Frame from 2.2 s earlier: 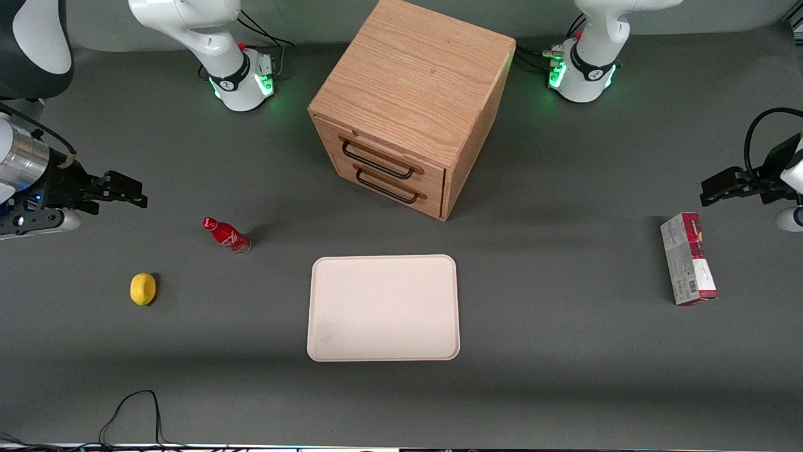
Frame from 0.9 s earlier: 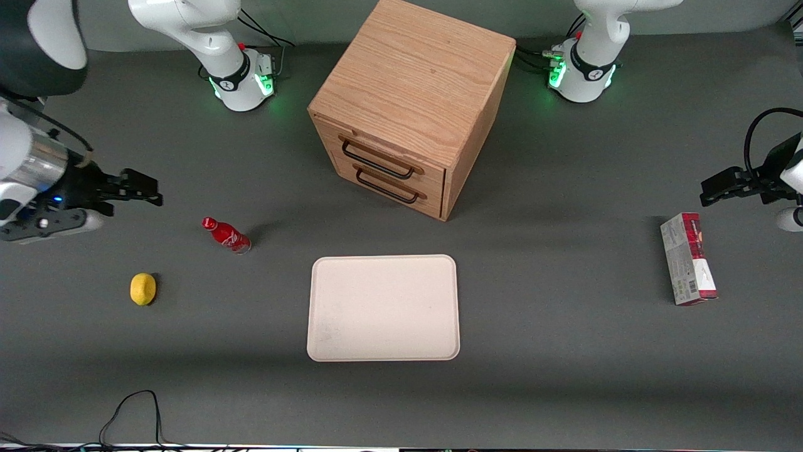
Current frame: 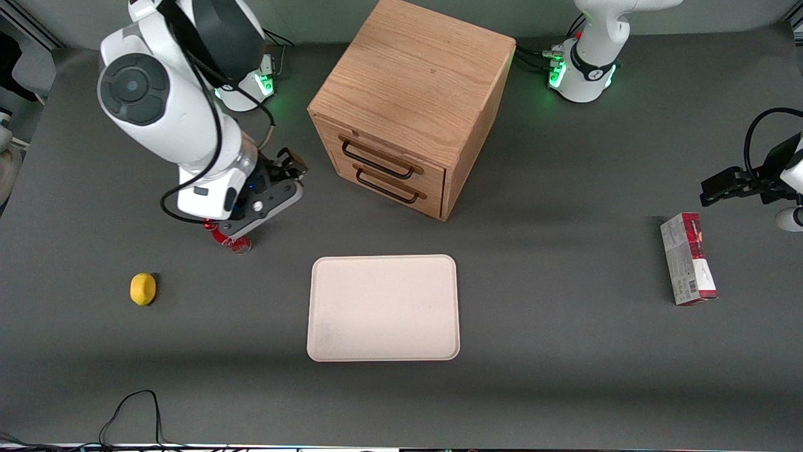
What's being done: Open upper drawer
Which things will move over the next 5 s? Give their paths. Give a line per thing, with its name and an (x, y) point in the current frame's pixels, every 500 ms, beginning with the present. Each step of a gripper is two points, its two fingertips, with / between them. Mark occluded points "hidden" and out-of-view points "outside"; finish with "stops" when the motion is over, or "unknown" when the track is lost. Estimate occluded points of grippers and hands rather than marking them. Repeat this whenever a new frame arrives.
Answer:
wooden upper drawer with black handle: (403, 110) (403, 110) (403, 110) (403, 110) (403, 110) (403, 110) (403, 110) (403, 110) (401, 113) (397, 122) (392, 130)
gripper: (259, 210)/(299, 185) (319, 196)/(347, 161) (335, 200)/(357, 163) (344, 200)/(364, 163) (355, 203)/(374, 166) (364, 197)/(381, 161) (367, 195)/(382, 159) (366, 200)/(380, 164) (364, 204)/(379, 168) (356, 213)/(371, 177) (350, 224)/(367, 189)

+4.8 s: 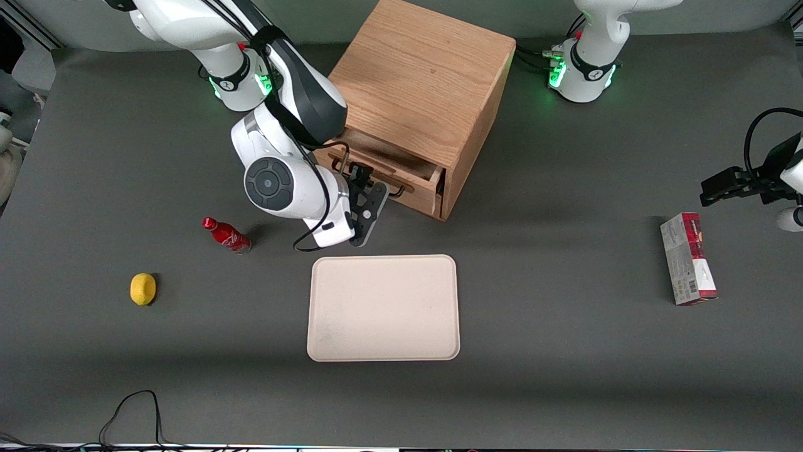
wooden upper drawer with black handle: (394, 127) (390, 133) (385, 143) (381, 151) (377, 157) (373, 166) (368, 174) (363, 183) (359, 192) (354, 200) (352, 205)
gripper: (353, 219)/(369, 183) (348, 229)/(365, 193) (336, 239)/(355, 203) (336, 243)/(355, 207) (329, 253)/(349, 218) (324, 263)/(345, 227) (315, 274)/(338, 239) (308, 283)/(332, 248) (301, 293)/(326, 260) (294, 300)/(321, 266) (289, 304)/(316, 271)

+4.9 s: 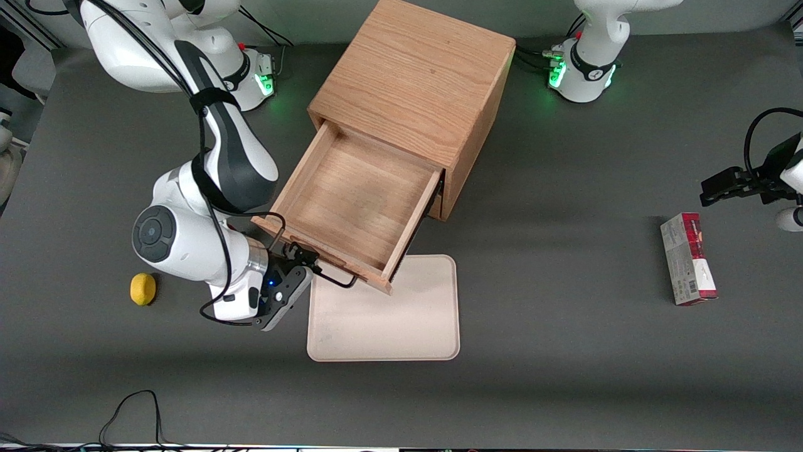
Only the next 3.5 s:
gripper: (290, 304)/(317, 271) (277, 312)/(306, 279) (247, 314)/(278, 280) (178, 288)/(213, 256) (140, 227)/(183, 208) (105, 200)/(147, 191) stops

